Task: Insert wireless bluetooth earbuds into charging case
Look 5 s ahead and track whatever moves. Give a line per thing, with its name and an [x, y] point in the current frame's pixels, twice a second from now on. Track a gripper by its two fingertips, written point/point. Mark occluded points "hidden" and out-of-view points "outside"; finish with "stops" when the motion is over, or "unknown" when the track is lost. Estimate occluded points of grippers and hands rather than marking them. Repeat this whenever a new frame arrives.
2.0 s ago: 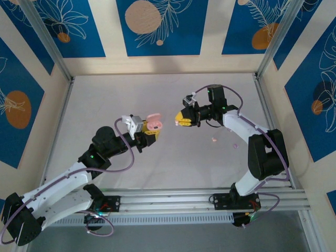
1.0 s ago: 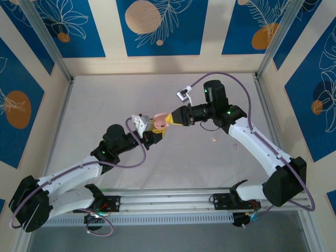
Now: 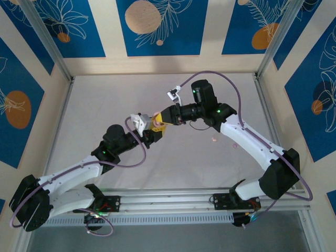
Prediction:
pink earbud: [214, 140] [214, 140] [214, 140] [214, 140] [214, 140] [214, 140] [214, 140] [214, 140] [214, 140] [211, 139] [207, 137]
robot's right gripper: [157, 116]/[159, 117] [157, 116]/[158, 117] [157, 116]/[160, 116] [158, 116]/[161, 116] [159, 117]/[163, 117] [166, 113]/[170, 112] [215, 111]/[219, 114] [218, 136]/[223, 140] [217, 139]/[222, 143] [213, 134]/[218, 138] [208, 132]/[213, 135]

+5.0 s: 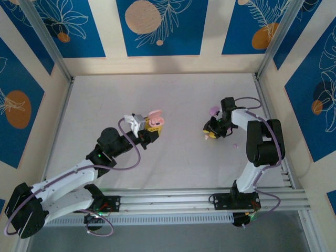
pink earbud: [207, 137] [207, 138] [204, 137] [202, 137] [201, 138] [200, 138] [198, 137] [195, 138] [192, 140] stops
robot's right gripper: [208, 132]/[213, 135] [209, 134]/[214, 137] [205, 135]/[210, 137] [203, 131]/[208, 133] [203, 133]/[208, 135] [202, 135]/[206, 137] [199, 134]/[203, 136] [197, 135]/[201, 136] [194, 138]/[198, 139] [190, 140]/[195, 142] [198, 136]/[203, 138]

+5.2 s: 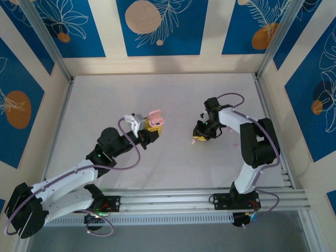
robot's right gripper: [198, 137]/[202, 138] [195, 140]/[199, 142] [194, 140]/[197, 141] [196, 133]/[199, 133] [186, 111]/[189, 111] [175, 117]/[178, 116] [171, 119]/[174, 118] [170, 117]/[173, 117] stops

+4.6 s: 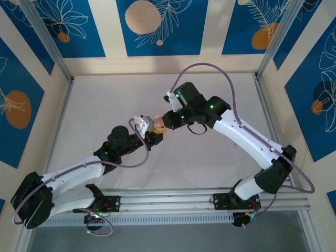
robot's right gripper: [168, 119]/[171, 117] [168, 119]/[171, 118] [167, 120]/[171, 118] [168, 119]/[172, 117] [167, 119]/[171, 117] [166, 118]/[171, 115] [168, 117]/[172, 115] [170, 118]/[173, 116] [169, 119]/[175, 115] [172, 116]/[177, 113] [175, 102]/[182, 103]

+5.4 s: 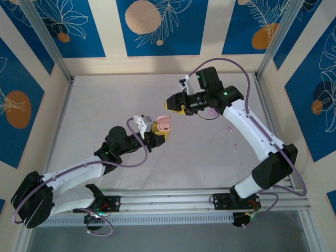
pink charging case: [164, 123] [163, 124] [163, 125] [163, 124] [163, 123] [169, 121] [171, 125] [168, 134] stops
robot's left gripper: [165, 126]/[168, 131] [164, 125]/[167, 130] [163, 124]/[167, 129] [164, 123]/[168, 128] [164, 122]/[168, 127] [162, 123]/[169, 132] [143, 118]/[153, 127] [141, 121]/[152, 129] stops
robot's right gripper: [167, 106]/[175, 108] [167, 113]/[174, 115] [170, 117]/[177, 119] [162, 124]/[166, 128] [163, 123]/[165, 126] [167, 118]/[169, 121] [173, 127]/[176, 130] [166, 132]/[170, 134] [172, 129]/[181, 134] [217, 102]/[225, 108] [219, 106]/[226, 109]

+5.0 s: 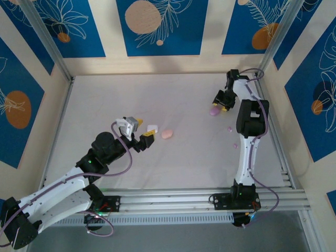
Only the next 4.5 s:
purple charging case: [215, 111] [213, 122] [209, 129] [206, 131] [204, 133] [201, 134] [192, 131] [183, 127] [176, 125] hidden
robot's left gripper: [141, 121]/[153, 130] [141, 122]/[153, 130] [141, 122]/[153, 130] [141, 122]/[152, 130] [141, 122]/[152, 130] [142, 122]/[153, 130] [142, 122]/[153, 130] [141, 120]/[152, 124] [160, 117]/[168, 122] [167, 120]/[174, 123]
robot's right gripper: [219, 106]/[226, 109] [218, 117]/[225, 120] [210, 123]/[218, 127] [208, 120]/[216, 123] [204, 129]/[212, 132] [201, 134]/[212, 135] [204, 134]/[211, 134] [187, 120]/[193, 117] [175, 127]/[179, 120] [173, 126]/[177, 118]

